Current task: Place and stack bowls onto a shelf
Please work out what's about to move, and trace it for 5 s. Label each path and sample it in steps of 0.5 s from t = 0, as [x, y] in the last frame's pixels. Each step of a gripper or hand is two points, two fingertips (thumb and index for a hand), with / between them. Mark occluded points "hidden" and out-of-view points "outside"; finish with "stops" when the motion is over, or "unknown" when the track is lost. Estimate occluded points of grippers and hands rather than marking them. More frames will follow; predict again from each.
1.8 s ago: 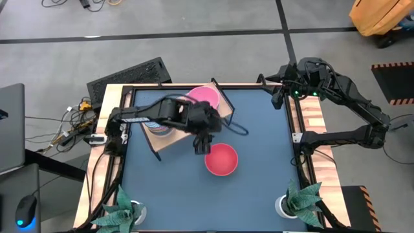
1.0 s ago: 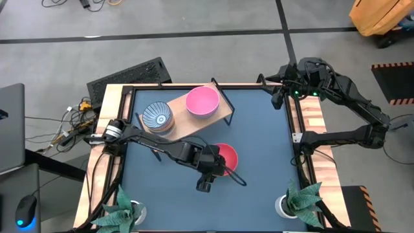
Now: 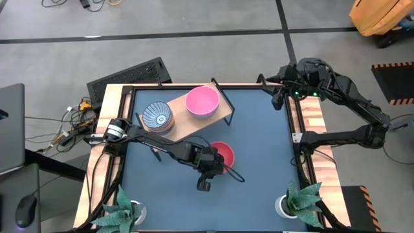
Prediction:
red bowl: [219, 158] [221, 159] [226, 153] [213, 115] [205, 92] [204, 92] [203, 95] [203, 97] stops
robot's left gripper: [216, 174]/[216, 174] [220, 173]/[220, 173] [224, 169]/[224, 169] [224, 127]/[224, 127] [210, 105]/[210, 105] [211, 106]/[211, 106] [210, 109]/[210, 109] [209, 109]/[210, 111] [207, 104]/[210, 112] [217, 120]/[218, 128] [222, 171]/[219, 179]

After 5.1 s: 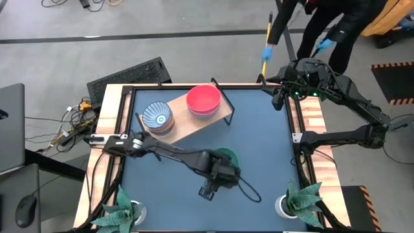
green bowl: [223, 163] [224, 164] [224, 165] [222, 154] [213, 126] [205, 99] [200, 84] [202, 90] [202, 95] stops
robot's left gripper: [222, 175]/[218, 183] [227, 177]/[224, 184] [224, 180]/[222, 185] [223, 181]/[223, 181] [222, 167]/[222, 167] [210, 102]/[210, 102] [206, 101]/[206, 101] [206, 107]/[206, 107] [205, 110]/[205, 111] [205, 106]/[204, 111] [202, 101]/[203, 111]

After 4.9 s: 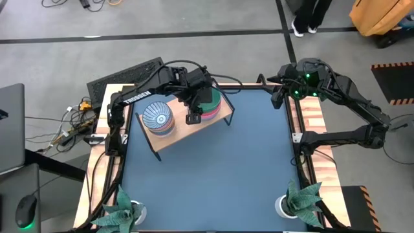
robot's left gripper: [203, 102]/[203, 112] [201, 91]/[203, 101] [192, 94]/[193, 106] [204, 153]/[203, 166] [195, 170]/[191, 179] [165, 168]/[158, 177] [164, 169]/[158, 179] [149, 168]/[140, 176] [145, 170]/[137, 178] [148, 170]/[141, 179] [152, 166]/[147, 175]
robot's right gripper: [262, 88]/[267, 80] [260, 83]/[265, 75] [260, 89]/[263, 80] [275, 106]/[276, 97] [272, 114]/[273, 106] [274, 113]/[275, 105] [273, 114]/[274, 106] [273, 112]/[275, 105] [272, 115]/[273, 108] [262, 121]/[263, 114] [260, 122]/[262, 116]

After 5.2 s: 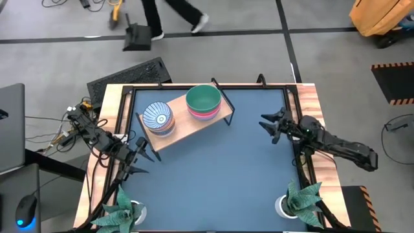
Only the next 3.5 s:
human hand: outside outside outside outside [12, 209]/[26, 208] [19, 205]/[34, 203] [20, 203]/[36, 202] [20, 203]/[38, 202]

